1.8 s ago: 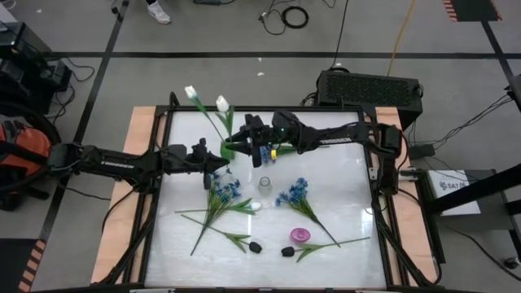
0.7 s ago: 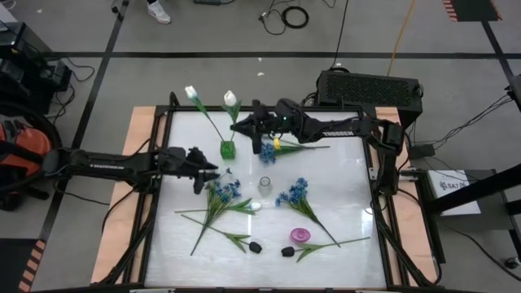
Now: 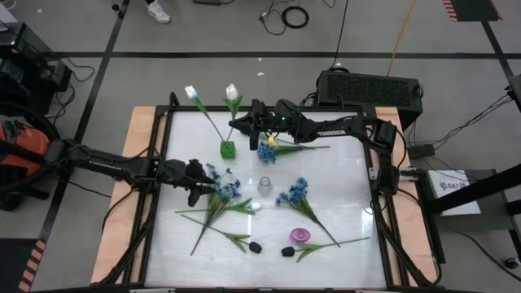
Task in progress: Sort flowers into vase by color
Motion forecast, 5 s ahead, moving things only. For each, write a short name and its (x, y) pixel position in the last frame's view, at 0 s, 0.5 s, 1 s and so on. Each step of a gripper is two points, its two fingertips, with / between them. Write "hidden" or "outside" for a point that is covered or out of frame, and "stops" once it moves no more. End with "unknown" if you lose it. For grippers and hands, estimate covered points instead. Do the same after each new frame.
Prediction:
white tulip: (233, 107) (230, 112) (235, 116) (240, 119) (245, 125) (247, 138) (246, 142) (245, 146) stops
robot's left gripper: (214, 182)/(215, 190) (214, 181)/(215, 189) (215, 178)/(215, 187) (217, 176)/(218, 185) (218, 179)/(219, 187) (216, 187)/(217, 196) (224, 202)/(224, 211) (213, 207)/(215, 215) (211, 206)/(214, 214) (209, 201)/(211, 207) (209, 203)/(210, 204)
robot's right gripper: (230, 122)/(230, 122) (230, 126)/(230, 126) (231, 130)/(232, 127) (233, 136)/(236, 126) (246, 136)/(251, 125) (262, 139)/(266, 126) (280, 147)/(285, 134) (280, 172)/(285, 157) (284, 192)/(287, 175) (282, 186)/(287, 169) (280, 186)/(284, 168)

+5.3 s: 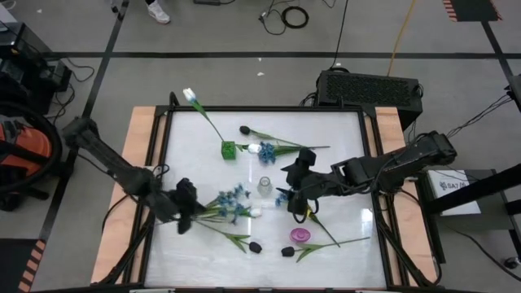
blue flower bunch: (220, 206) (216, 195) (214, 188) (246, 189) (250, 194) (256, 194) (293, 199) (323, 209) (321, 209) (315, 207) (306, 204)
robot's left gripper: (205, 209)/(205, 210) (197, 197)/(196, 198) (198, 189)/(198, 190) (226, 192)/(226, 193) (228, 194)/(228, 195) (224, 195)/(222, 211) (222, 200)/(220, 216) (225, 207)/(224, 223) (228, 210)/(227, 225) stops
robot's right gripper: (277, 188)/(281, 170) (271, 190)/(275, 172) (237, 197)/(240, 178) (223, 204)/(225, 184) (224, 204)/(224, 191) (233, 199)/(233, 197) (285, 215)/(285, 214) (307, 221)/(307, 220) (307, 219)/(307, 218) (307, 226)/(308, 218) (314, 238)/(316, 222)

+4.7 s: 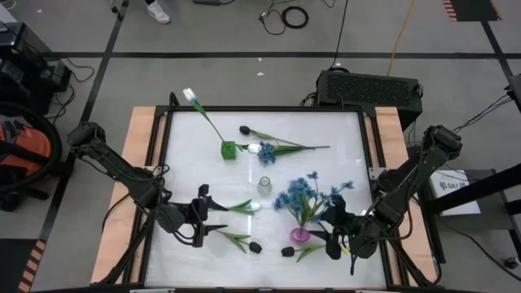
blue flower bunch: (311, 204) (301, 204) (289, 209) (279, 214) (275, 219) stops
blue flower bunch: (301, 204) (301, 204) (301, 204) (301, 204) (301, 204) (307, 190) (316, 166) (329, 149) (305, 171) (256, 185) (235, 192)
robot's left gripper: (228, 210)/(227, 226) (228, 210)/(227, 226) (230, 211)/(229, 226) (234, 210)/(233, 225) (234, 210)/(233, 225) (234, 210)/(233, 225) (231, 218)/(228, 234) (234, 211)/(232, 228) (239, 192)/(239, 210) stops
robot's right gripper: (309, 231)/(312, 219) (322, 233)/(325, 218) (322, 224)/(328, 211) (319, 225)/(323, 215) (320, 220)/(322, 215) (326, 208)/(326, 208) (333, 178)/(334, 177) (331, 174)/(331, 173) (295, 182)/(295, 181) (248, 194)/(248, 194) (238, 198)/(238, 197)

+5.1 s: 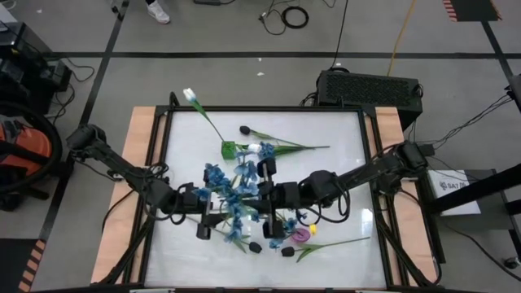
blue flower bunch: (230, 194) (223, 181) (223, 181) (212, 183) (240, 185) (247, 181) (248, 181) (261, 175) (313, 167) (319, 174) (323, 182)
robot's left gripper: (240, 193)/(238, 214) (247, 187)/(248, 207) (247, 200)/(247, 202) (230, 204)/(230, 205) (229, 204)/(229, 205) (230, 204)/(230, 205) (231, 201)/(230, 204) (229, 199)/(227, 210) (224, 201)/(222, 212) stops
robot's right gripper: (237, 196)/(237, 195) (234, 190)/(234, 189) (233, 191)/(233, 190) (235, 196)/(234, 183) (234, 197)/(233, 174) (235, 200)/(233, 181) (234, 191)/(234, 188) (244, 189)/(244, 189) (307, 180)/(307, 180) (309, 194)/(309, 194) (313, 197)/(313, 197)

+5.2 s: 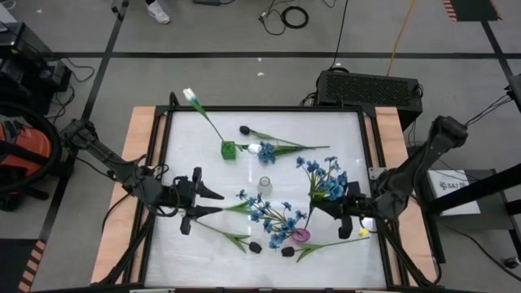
blue flower bunch: (322, 186) (318, 192) (313, 197) (309, 198) (305, 201) (304, 199) stops
robot's right gripper: (313, 202)/(313, 201) (310, 206)/(310, 205) (306, 210)/(306, 210) (304, 219)/(305, 214) (306, 228)/(307, 218) (305, 218)/(308, 208) (306, 212)/(306, 212) (305, 218)/(305, 217) (305, 221)/(306, 214) (301, 217)/(305, 203) (302, 211)/(302, 209)

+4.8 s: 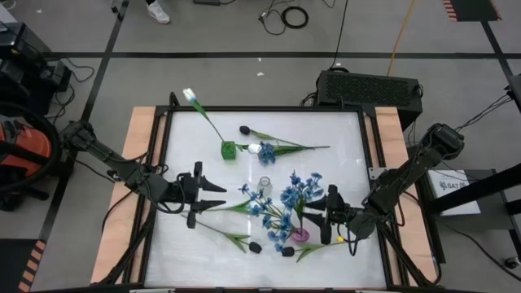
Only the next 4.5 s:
blue flower bunch: (301, 198) (299, 199) (301, 209) stops
robot's left gripper: (227, 191)/(226, 202) (227, 191)/(226, 202) (227, 191)/(226, 202) (227, 190)/(226, 201) (226, 190)/(226, 201) (221, 200)/(220, 211) (219, 206)/(218, 216) (217, 206)/(217, 216) (220, 202)/(220, 212) (220, 200)/(221, 209)
robot's right gripper: (301, 213)/(303, 205) (302, 213)/(302, 212) (305, 221)/(305, 221) (304, 227)/(304, 223) (313, 211)/(316, 202) (313, 167)/(318, 160) (307, 156)/(309, 148) (303, 154)/(305, 146) (300, 153)/(301, 146) (301, 151)/(301, 148)

